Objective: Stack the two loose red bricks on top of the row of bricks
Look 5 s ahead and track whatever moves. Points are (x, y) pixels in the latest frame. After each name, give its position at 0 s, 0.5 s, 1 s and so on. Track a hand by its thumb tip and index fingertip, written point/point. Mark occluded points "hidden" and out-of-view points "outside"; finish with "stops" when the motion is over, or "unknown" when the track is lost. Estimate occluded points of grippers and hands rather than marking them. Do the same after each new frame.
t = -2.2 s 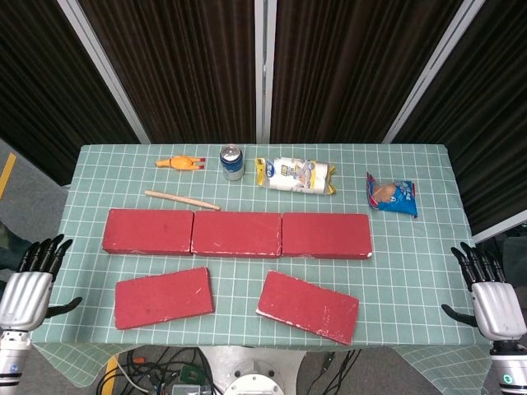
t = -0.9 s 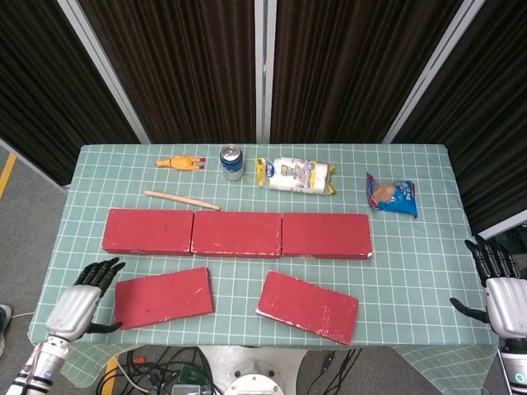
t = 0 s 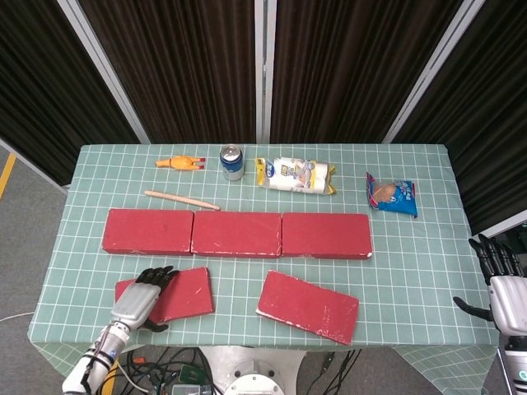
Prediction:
red brick: (164, 298) (164, 298) (165, 296) (165, 296) (167, 290) (171, 266) (180, 239) (185, 228) stops
left robot hand: (167, 327)/(178, 272) (175, 322)/(185, 268) (177, 319)/(186, 265) (178, 319)/(188, 265) (179, 315)/(192, 259) (179, 293)/(200, 238) (185, 265)/(209, 214) (190, 251)/(213, 203) (191, 248)/(213, 200) (194, 251)/(216, 204) (194, 253)/(216, 205)

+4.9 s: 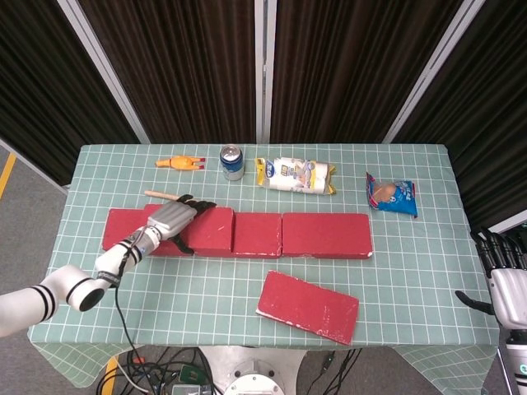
left robot hand: (194, 253)/(216, 205) (194, 252)/(216, 205) (193, 252)/(215, 204) (193, 252)/(215, 204) (193, 251)/(215, 204) (188, 252)/(211, 203) (146, 257)/(161, 202) (90, 268)/(91, 208) (78, 281)/(75, 221) (75, 284)/(72, 225) (77, 286)/(75, 228)
right robot hand: (456, 292)/(471, 233) (455, 292)/(470, 233) (455, 292)/(470, 233) (457, 292)/(472, 233) (458, 292)/(474, 233) (459, 293)/(475, 234) (445, 299)/(459, 239) (404, 316)/(406, 256) (350, 338)/(337, 281) (327, 344)/(311, 288) (330, 337)/(316, 283)

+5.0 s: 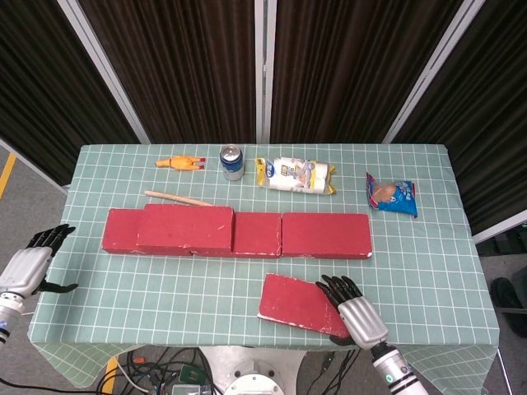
red brick: (309, 306) (311, 304) (311, 304) (311, 304) (311, 302) (315, 298) (325, 253) (317, 229) (297, 228) (291, 228) (283, 229)
left robot hand: (77, 286)/(75, 228) (79, 286)/(76, 229) (76, 286)/(72, 229) (74, 287)/(70, 230) (73, 287)/(69, 230) (76, 288)/(72, 231) (76, 286)/(70, 228) (71, 280)/(62, 221) (68, 283)/(58, 225) (69, 286)/(60, 228) (70, 288)/(60, 230)
right robot hand: (330, 337)/(316, 283) (335, 330)/(320, 276) (322, 331)/(303, 277) (314, 331)/(295, 278) (310, 328)/(295, 275) (314, 324)/(299, 270) (325, 280)/(310, 224) (319, 253)/(296, 202) (299, 252)/(279, 202) (291, 250)/(273, 201) (283, 252)/(267, 202)

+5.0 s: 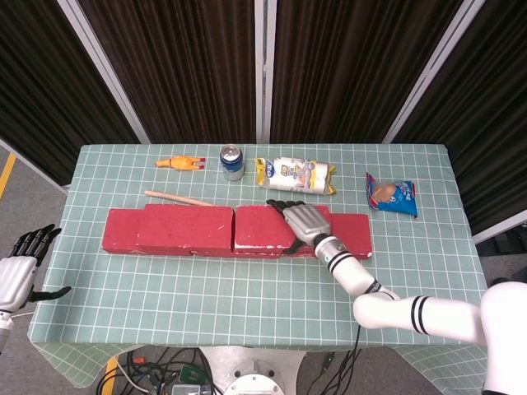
red brick: (283, 229) (281, 230) (281, 230) (280, 231) (278, 231) (278, 231) (277, 231) (276, 230) stops

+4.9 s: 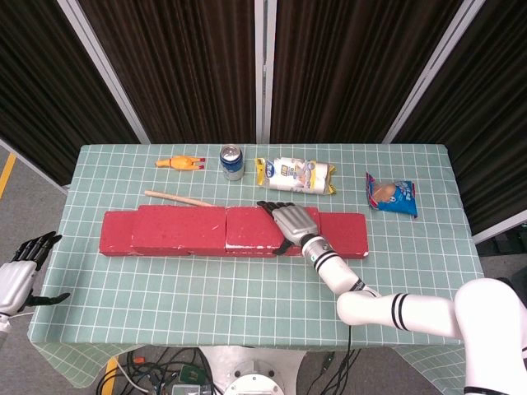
left robot hand: (69, 295)/(61, 236) (68, 295)/(60, 236) (69, 295)/(61, 236) (69, 289)/(60, 230) (85, 263)/(77, 207) (102, 245)/(97, 191) (116, 242)/(112, 190) (126, 241)/(124, 189) (130, 241)/(132, 189) stops
right robot hand: (273, 252)/(257, 202) (273, 253)/(256, 205) (273, 253)/(256, 202) (274, 249)/(258, 195) (307, 232)/(296, 176) (331, 227)/(324, 175) (330, 230)/(324, 182) (324, 233)/(317, 186) (322, 235)/(312, 186) stops

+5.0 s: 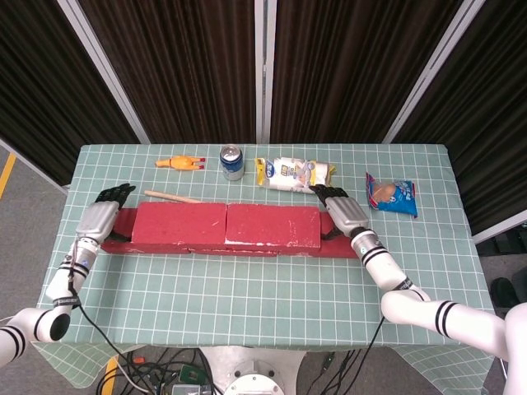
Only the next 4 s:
left robot hand: (131, 239)/(135, 188) (131, 239)/(134, 188) (130, 239)/(132, 188) (129, 238)/(127, 188) (121, 239)/(117, 188) (115, 239)/(110, 188) (107, 244)/(101, 191) (80, 274)/(74, 218) (63, 303)/(56, 245)
right robot hand: (321, 236)/(310, 188) (321, 237)/(310, 188) (322, 236)/(313, 188) (324, 233)/(317, 185) (322, 228)/(313, 180) (320, 226)/(311, 178) (329, 230)/(322, 181) (392, 258)/(385, 204) (432, 300)/(433, 245)

